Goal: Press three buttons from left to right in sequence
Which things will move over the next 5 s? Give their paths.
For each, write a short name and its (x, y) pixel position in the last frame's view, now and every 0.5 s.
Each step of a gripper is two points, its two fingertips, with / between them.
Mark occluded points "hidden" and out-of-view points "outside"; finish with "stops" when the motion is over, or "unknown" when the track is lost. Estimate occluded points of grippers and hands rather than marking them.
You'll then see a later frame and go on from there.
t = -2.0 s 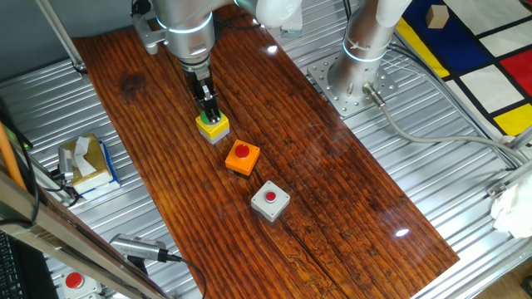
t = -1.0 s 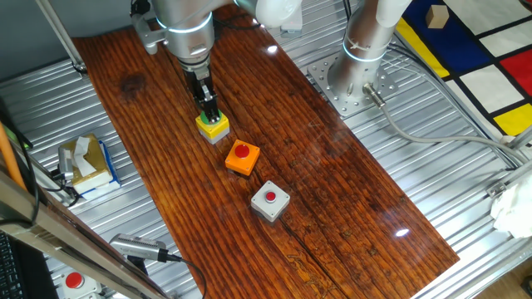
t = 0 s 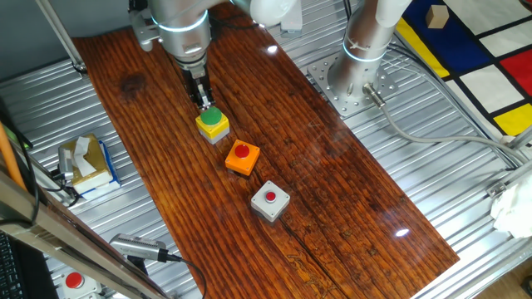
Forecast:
gripper: (204, 109)/(203, 108) (203, 105)/(203, 105) (203, 106)/(202, 102) (207, 105)/(199, 91) (216, 107)/(202, 82) (219, 118)/(207, 92) (223, 130)/(212, 103) (227, 141)/(218, 112) (231, 147)/(223, 118) (233, 155)/(226, 125) (231, 163)/(224, 133)

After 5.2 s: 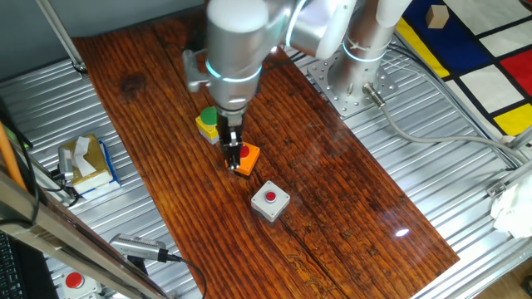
gripper: (231, 166)/(223, 135) (231, 168)/(222, 135) (230, 167)/(223, 139) (235, 169)/(229, 143) (237, 170)/(230, 144) (237, 169)/(230, 143) (232, 163)/(222, 137) (221, 146)/(210, 122) (214, 130)/(202, 108) (211, 116)/(198, 95) (211, 106)/(199, 88)

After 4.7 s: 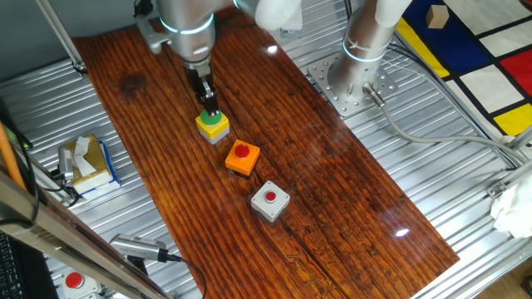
gripper: (210, 114)/(198, 93) (210, 103)/(200, 88) (207, 100)/(196, 85) (206, 101)/(192, 83) (200, 105)/(186, 88) (197, 108)/(184, 90) (197, 110)/(184, 92) (197, 111)/(184, 93) (198, 112)/(185, 95) (203, 115)/(190, 98) (206, 114)/(193, 97)

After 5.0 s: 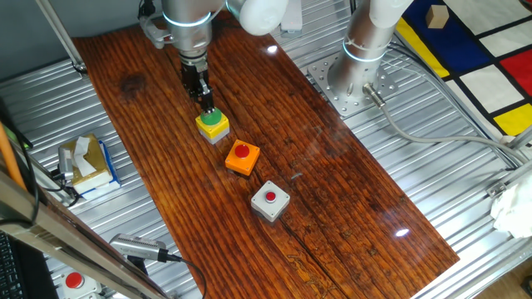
gripper: (206, 114)/(193, 97) (206, 115)/(193, 97) (204, 115)/(191, 97) (204, 105)/(190, 86) (203, 109)/(189, 90) (202, 112)/(190, 91) (209, 126)/(199, 103) (228, 136)/(219, 113) (244, 134)/(235, 111) (249, 133)/(239, 111) (248, 138)/(238, 112)

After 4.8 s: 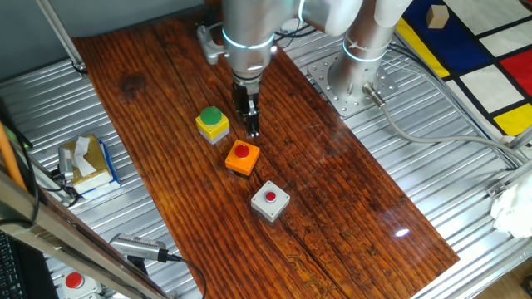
gripper: (249, 134)/(239, 112) (246, 140)/(235, 112) (240, 140)/(228, 112) (231, 146)/(222, 121) (228, 150)/(221, 127) (229, 150)/(221, 127) (232, 150)/(224, 128) (238, 151)/(228, 128) (241, 148)/(230, 126) stops

